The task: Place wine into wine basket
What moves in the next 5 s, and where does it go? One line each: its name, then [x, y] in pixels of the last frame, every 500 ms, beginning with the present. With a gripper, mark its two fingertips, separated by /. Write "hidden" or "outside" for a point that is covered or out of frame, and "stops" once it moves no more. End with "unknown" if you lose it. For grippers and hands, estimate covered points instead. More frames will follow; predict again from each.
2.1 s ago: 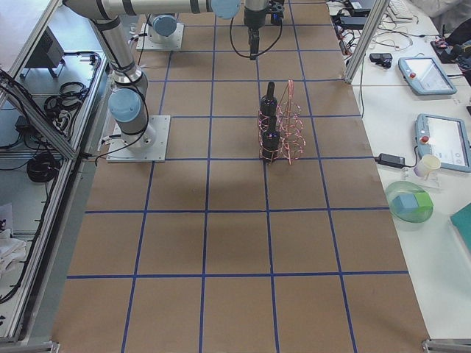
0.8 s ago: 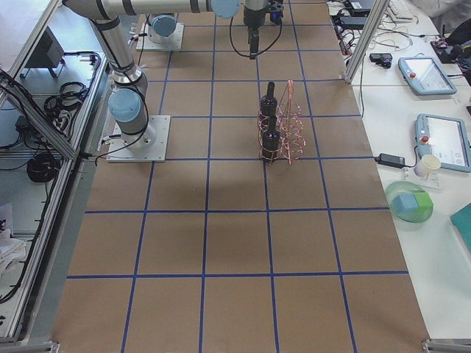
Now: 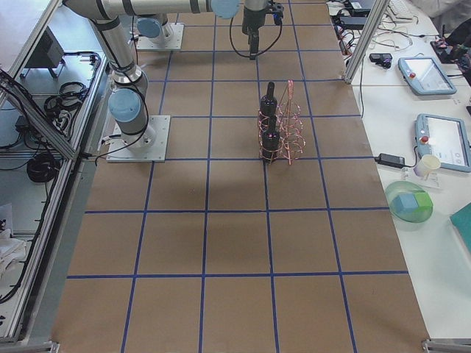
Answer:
dark wine bottle: [248, 15] [244, 29] [239, 43] [241, 49] [244, 52] [245, 54] [245, 56] stops
robot's left gripper: outside [243, 10]/[246, 13] [239, 23]/[243, 27] [246, 28]/[249, 31] [248, 31]/[251, 34] [248, 34]/[251, 37] [248, 36]/[251, 39] [247, 37]/[250, 40] [246, 37]/[250, 41] [245, 37]/[250, 41] [243, 31]/[252, 41]

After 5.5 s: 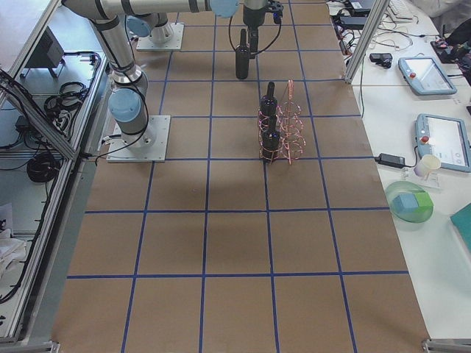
robot's left gripper: [252, 13]/[259, 22] outside outside outside outside stops
robot's right gripper: [251, 44]/[252, 58] [251, 39]/[252, 53] [246, 27]/[248, 40] [242, 17]/[244, 29] [242, 26]/[244, 37] [241, 31]/[243, 42] [241, 35]/[242, 43] [242, 37]/[243, 44] [242, 39]/[243, 43] [246, 38]/[247, 42] [252, 38]/[253, 43]

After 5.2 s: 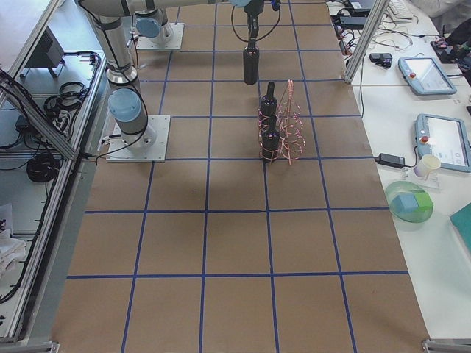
dark wine bottle: [251, 61] [247, 71] [244, 81] [255, 89] [266, 97] [276, 104] [276, 106] [276, 107] [276, 110] [275, 113] [275, 116]
robot's right gripper: [251, 39]/[252, 43] [245, 44]/[246, 49] [245, 57]/[247, 62] [256, 69]/[258, 75] [274, 74]/[277, 80] [278, 80]/[281, 86] [278, 83]/[281, 89] [279, 86]/[282, 92] [278, 88]/[282, 94] [278, 91]/[281, 97] [278, 95]/[281, 101]

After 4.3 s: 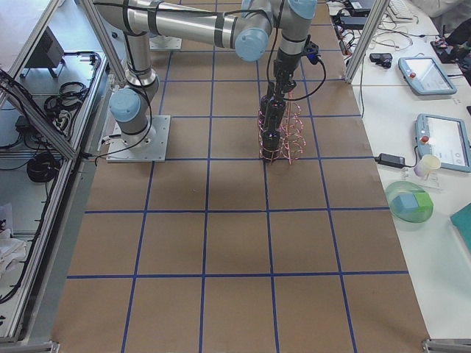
dark wine bottle: [275, 112] [275, 115] [274, 117] [272, 119] [271, 120] stops
robot's right gripper: [278, 90]/[281, 96] [278, 93]/[281, 99] [278, 97]/[281, 103] [276, 99]/[279, 105] [273, 101]/[276, 107] [272, 102]/[274, 108] [270, 98]/[275, 108] [263, 73]/[271, 89] [255, 49]/[258, 65] [250, 36]/[253, 51] [250, 36]/[253, 50]

